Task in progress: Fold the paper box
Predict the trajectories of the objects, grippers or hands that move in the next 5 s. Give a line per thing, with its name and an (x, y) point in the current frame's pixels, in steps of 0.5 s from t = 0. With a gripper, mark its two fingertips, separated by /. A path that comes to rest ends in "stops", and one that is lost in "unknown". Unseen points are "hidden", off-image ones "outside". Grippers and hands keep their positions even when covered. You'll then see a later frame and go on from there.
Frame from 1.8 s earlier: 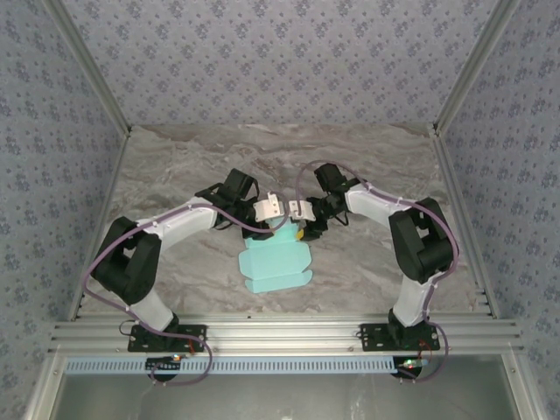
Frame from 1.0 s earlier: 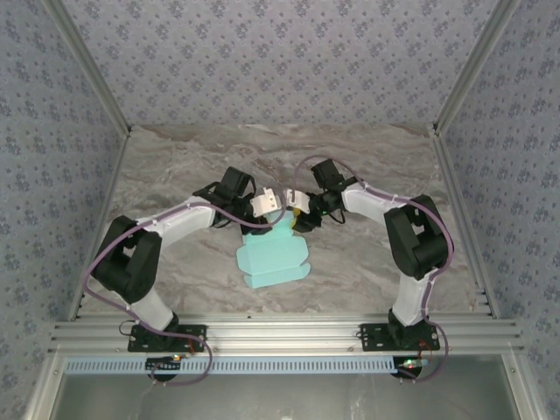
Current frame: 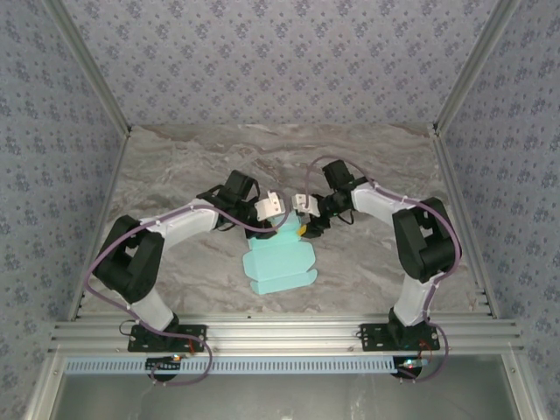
mint green paper box: (278, 252) (278, 252) (277, 249) (276, 245) (279, 251) (279, 251) (280, 250) (280, 246) (278, 232) (273, 220) (274, 216)
robot's left gripper: (274, 220)/(276, 231) (274, 221)/(276, 231) (272, 218)/(275, 229) (269, 215)/(273, 225) (274, 219)/(277, 230) (274, 219)/(277, 230) (274, 219)/(277, 230) (272, 215)/(276, 225) (267, 209)/(273, 218) (252, 200)/(260, 204) (253, 199)/(262, 203)
robot's right gripper: (297, 233)/(294, 215) (295, 232)/(292, 217) (291, 226)/(291, 215) (291, 223)/(293, 209) (303, 237)/(299, 219) (299, 234)/(295, 216) (295, 233)/(292, 221) (306, 226)/(309, 196) (334, 187)/(361, 189) (323, 221)/(339, 236) (305, 224)/(311, 231)

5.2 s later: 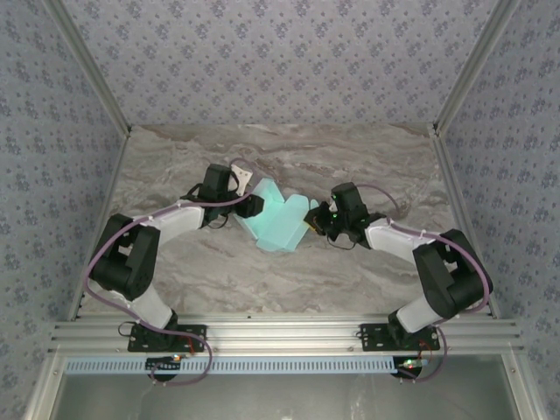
mint green paper box: (274, 215) (285, 207) (302, 209) (309, 213) (305, 218) stops
robot's left gripper: (252, 200)/(262, 203) (242, 182)/(265, 191) (229, 190)/(253, 194) (235, 205)/(258, 209) (251, 201)/(272, 213) (253, 178)/(270, 186) (274, 186)/(286, 200) (273, 188)/(285, 202) (276, 190)/(286, 202) (282, 190)/(288, 199) (287, 195)/(290, 198)
robot's right gripper: (304, 220)/(306, 222) (315, 199)/(315, 199) (323, 190)/(323, 190) (296, 192)/(297, 186) (350, 171)/(369, 162) (357, 196)/(366, 207) (337, 198)/(350, 200) (338, 206)/(353, 205) (333, 215)/(348, 212) (332, 210)/(341, 208) (327, 208)/(333, 207)

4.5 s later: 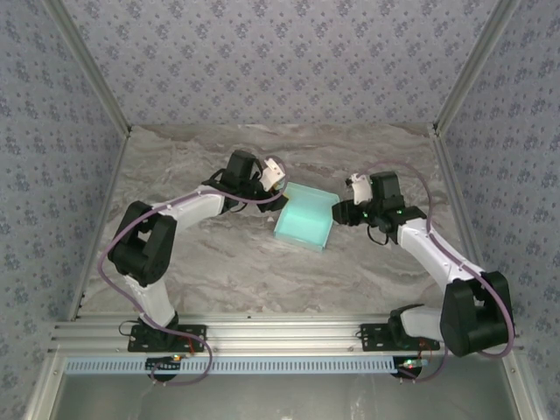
mint green paper box: (306, 216) (304, 216) (302, 215) (302, 214) (301, 213) (301, 214) (302, 217) (304, 217) (310, 221) (313, 221) (317, 221)
robot's left gripper: (282, 190)/(288, 199) (287, 195)/(290, 198) (279, 194)/(289, 203) (271, 197)/(280, 204) (276, 199)/(277, 200) (279, 198)/(280, 198) (282, 204)/(283, 205) (282, 202)/(283, 203) (289, 203)/(289, 203) stops
robot's right gripper: (332, 210)/(341, 208) (327, 208)/(333, 207) (327, 206)/(330, 206) (329, 205)/(331, 205) (328, 205)/(330, 205) (327, 208)/(327, 208) (328, 213)/(330, 213) (326, 211)/(329, 212) (324, 222)/(332, 224) (339, 227)/(352, 234) (363, 196)/(368, 215)

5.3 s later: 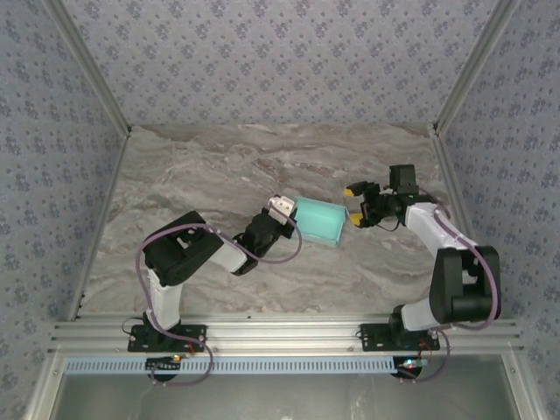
robot's left gripper: (293, 204)/(293, 204) (290, 205)/(293, 206) (285, 204)/(299, 212) (256, 192)/(283, 203) (230, 166)/(255, 163) (260, 195)/(277, 183) (281, 194)/(295, 178) (287, 201)/(300, 185) (288, 208)/(299, 193) (292, 214)/(304, 203) (297, 213)/(308, 201)
robot's right gripper: (345, 194)/(350, 215) (337, 205)/(340, 217) (340, 215)/(343, 221) (339, 211)/(346, 226) (340, 205)/(346, 225) (342, 202)/(345, 222) (337, 203)/(340, 222) (330, 203)/(334, 222) (328, 206)/(332, 222) (332, 213)/(339, 228) (334, 214)/(342, 228)

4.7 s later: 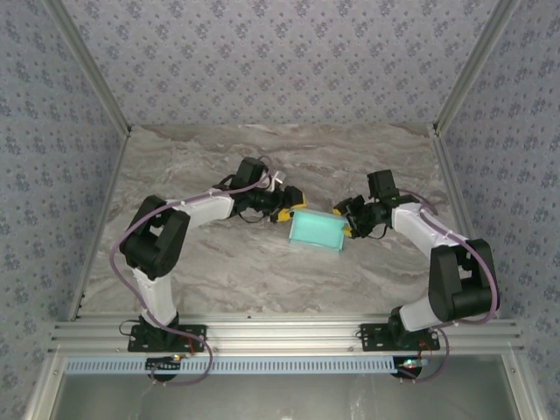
mint green paper box: (318, 230) (318, 231) (319, 233) (314, 234) (308, 236) (298, 236) (287, 234) (286, 235) (287, 234) (284, 232) (281, 228)
robot's left gripper: (295, 215)/(306, 205) (300, 212)/(311, 199) (293, 225)/(307, 218) (283, 230)/(298, 227) (275, 229)/(291, 229) (266, 227)/(284, 227) (248, 227)/(267, 227) (246, 234)/(265, 236) (249, 234)/(266, 234) (251, 233)/(263, 231) (251, 229)/(260, 227)
robot's right gripper: (334, 214)/(342, 228) (336, 214)/(344, 229) (337, 215)/(346, 230) (341, 217)/(353, 230) (339, 227)/(357, 232) (326, 236)/(341, 238) (317, 237)/(330, 238) (313, 226)/(327, 228) (307, 234)/(317, 235) (312, 221)/(325, 221) (313, 239)/(325, 226)

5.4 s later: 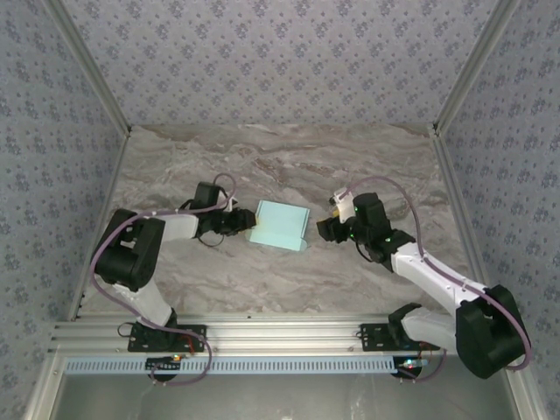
mint green paper box: (279, 225) (274, 221) (270, 217) (272, 216) (285, 218) (293, 220) (292, 223) (292, 226) (290, 228) stops
robot's left gripper: (251, 226)/(257, 223) (248, 224)/(250, 222) (246, 224)/(248, 222) (242, 226)/(247, 221) (228, 202)/(244, 205) (264, 223)/(273, 254) (275, 218)/(279, 237) (276, 225)/(278, 238) (274, 225)/(276, 238) (273, 224)/(274, 236) (275, 226)/(275, 241)
robot's right gripper: (319, 222)/(333, 215) (317, 222)/(331, 218) (300, 205)/(312, 215) (282, 209)/(290, 218) (302, 208)/(307, 219) (306, 212)/(311, 224) (306, 215)/(311, 227) (306, 218)/(311, 232) (321, 215)/(328, 234) (331, 207)/(345, 214) (320, 217)/(334, 215)

